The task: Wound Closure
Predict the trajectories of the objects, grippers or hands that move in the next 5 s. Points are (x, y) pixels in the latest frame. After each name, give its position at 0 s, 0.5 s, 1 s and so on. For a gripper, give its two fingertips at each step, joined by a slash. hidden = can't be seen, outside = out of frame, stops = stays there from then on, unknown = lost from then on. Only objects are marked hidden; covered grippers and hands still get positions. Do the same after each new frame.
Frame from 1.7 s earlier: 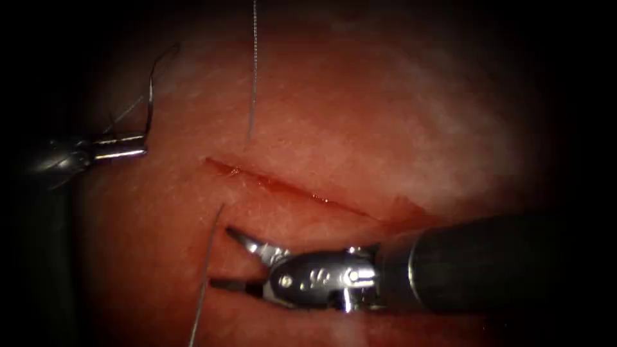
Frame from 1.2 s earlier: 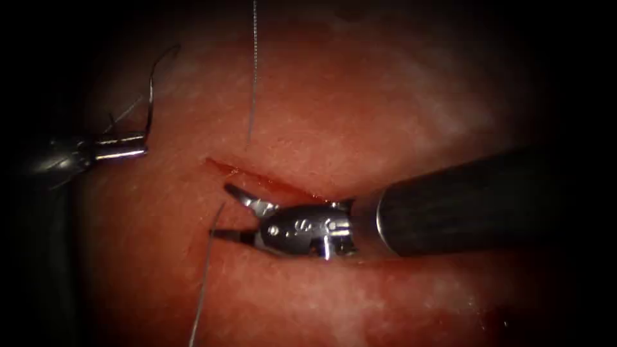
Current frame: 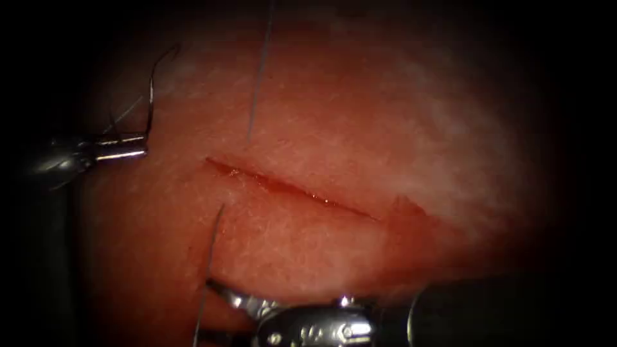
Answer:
curved suture needle: (152, 95) (152, 97) (151, 98) (150, 98) (150, 98) (151, 98) (154, 96) (169, 87) (233, 52) (291, 32) (325, 78)
gray suture thread: (206, 171) (202, 172) (197, 173) (195, 177) (197, 184) (200, 186) (199, 189) (198, 190) (203, 183) (206, 177) (206, 169)
left gripper: (146, 140)/(147, 151) (144, 141)/(145, 152) (143, 141)/(144, 153) (143, 142)/(144, 153) (143, 142)/(144, 154) (144, 141)/(145, 153) (147, 138)/(149, 150) (164, 128)/(166, 139) (236, 87)/(239, 99) (294, 53)/(299, 71) (296, 48)/(311, 86)
right gripper: (207, 282)/(196, 334) (212, 260)/(204, 293) (218, 237)/(213, 253) (210, 252)/(207, 259) (207, 257)/(199, 282) (224, 208)/(209, 250) (213, 224)/(206, 246) (209, 235)/(207, 246) (230, 231)/(221, 263) (248, 225)/(232, 274) (256, 212)/(238, 261)

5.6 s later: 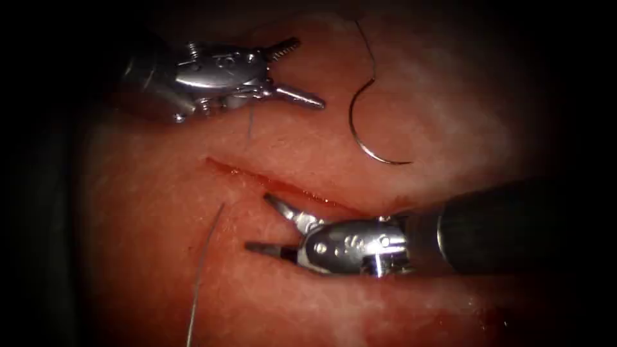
gray suture thread: (206, 159) (200, 151) (195, 145) stops
left gripper: (299, 41)/(325, 105) (234, 97)/(252, 146) (183, 143)/(194, 179) (186, 160)/(193, 188) (183, 182)/(189, 215) (191, 243)/(195, 265) (199, 304)/(200, 316) outside outside (224, 263)/(224, 270) (228, 247)/(227, 255)
right gripper: (265, 196)/(245, 246) (266, 140)/(242, 179) (258, 99)/(237, 123) (241, 103)/(237, 110) (249, 100)/(245, 109) (260, 103)/(248, 123) (271, 107)/(252, 136) (270, 116)/(249, 155) (234, 148)/(227, 198) (207, 168)/(208, 224) (192, 169)/(194, 225)

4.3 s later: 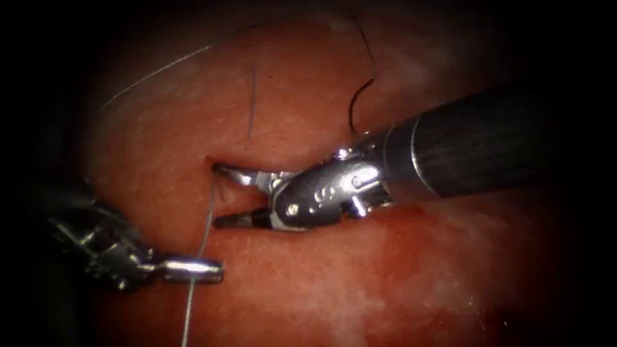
left gripper: (223, 269)/(223, 277) (226, 253)/(226, 261) (225, 241)/(224, 248) (217, 235)/(216, 243) (212, 232)/(209, 253) (201, 219)/(200, 303) (206, 225)/(206, 308) (219, 240)/(220, 306) (245, 271)/(245, 320) (248, 301)/(245, 325) (234, 314)/(233, 322)
right gripper: (213, 168)/(213, 224) (198, 169)/(199, 225) (190, 167)/(192, 224) (188, 178)/(189, 215) (185, 194)/(186, 203) (225, 157)/(225, 166) (248, 136)/(248, 144) (261, 123)/(261, 131) stops

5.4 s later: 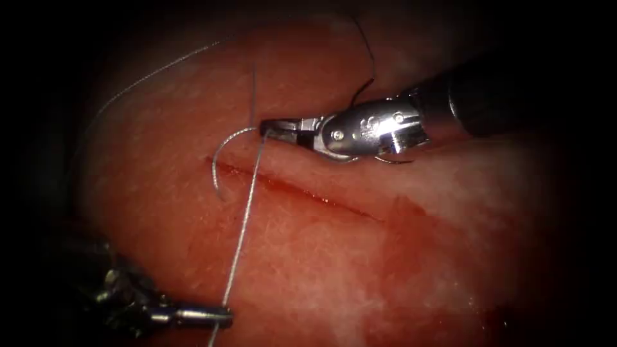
gray suture thread: (201, 148) (169, 154) (164, 137) (160, 133) (169, 130) (185, 137) (202, 143) (196, 151) (185, 159) (179, 158) (173, 155)
left gripper: (231, 314)/(230, 322) (109, 244)/(109, 252) (92, 224)/(92, 230) (82, 216)/(82, 222) (121, 179)/(122, 187) (161, 197)/(162, 204) (201, 214)/(201, 221) (198, 208)/(198, 217) (184, 197)/(184, 207) (203, 120)/(202, 130) (218, 89)/(215, 99)
right gripper: (260, 124)/(260, 132) (256, 177)/(255, 188) (267, 105)/(254, 165) (265, 79)/(264, 86) (216, 100)/(215, 108) (208, 87)/(200, 114) (200, 74)/(184, 119) (198, 90)/(181, 139) (198, 114)/(181, 162) (194, 127)/(178, 176) (188, 139)/(174, 189)

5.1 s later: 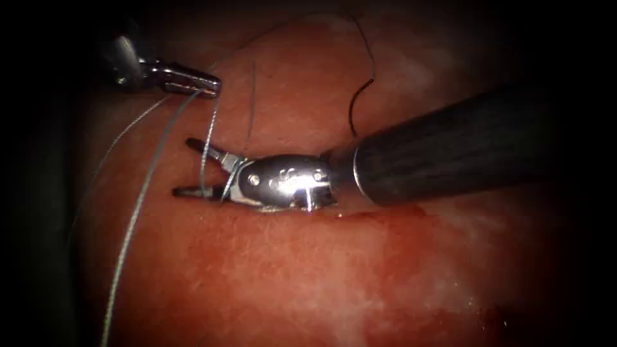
gray suture thread: (172, 154) (180, 157) (185, 158) (190, 159) (193, 159) (197, 160) (195, 158) (194, 156) (193, 154) (184, 149) (184, 144)
left gripper: (221, 85)/(217, 94) (230, 97)/(228, 106) (225, 125)/(222, 133) (220, 153)/(217, 160) (215, 187)/(213, 194) (211, 223)/(208, 230) (207, 209)/(205, 218) (208, 204)/(206, 212) (209, 199)/(207, 206) (192, 160)/(191, 168) (189, 89)/(189, 97)
right gripper: (187, 142)/(173, 192) (184, 146)/(173, 199) (197, 138)/(186, 191) (210, 130)/(200, 183) (229, 122)/(214, 170) (251, 114)/(228, 155) (255, 106)/(229, 145) (248, 95)/(221, 127) (241, 84)/(212, 109) (239, 101)/(225, 115) (233, 125)/(228, 132)

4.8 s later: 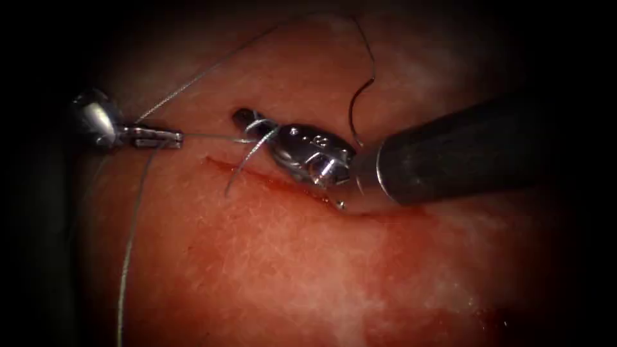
gray suture thread: (178, 147) (193, 140) (192, 135) (202, 140) (201, 143) (195, 143) (189, 146) (182, 150) (180, 154) (192, 164) (196, 165)
left gripper: (182, 137)/(181, 146) (200, 16)/(200, 25) outside outside outside outside outside outside (165, 224)/(165, 234) (197, 250)/(196, 259) (208, 252)/(206, 260)
right gripper: (237, 111)/(232, 119) (226, 146)/(221, 152) (215, 171)/(209, 176) (198, 216)/(190, 222) (196, 242)/(189, 248) (195, 252)/(187, 257) (209, 223)/(193, 241) (223, 194)/(198, 225) (228, 169)/(200, 207) (197, 156)/(187, 180) (184, 155)/(183, 168)

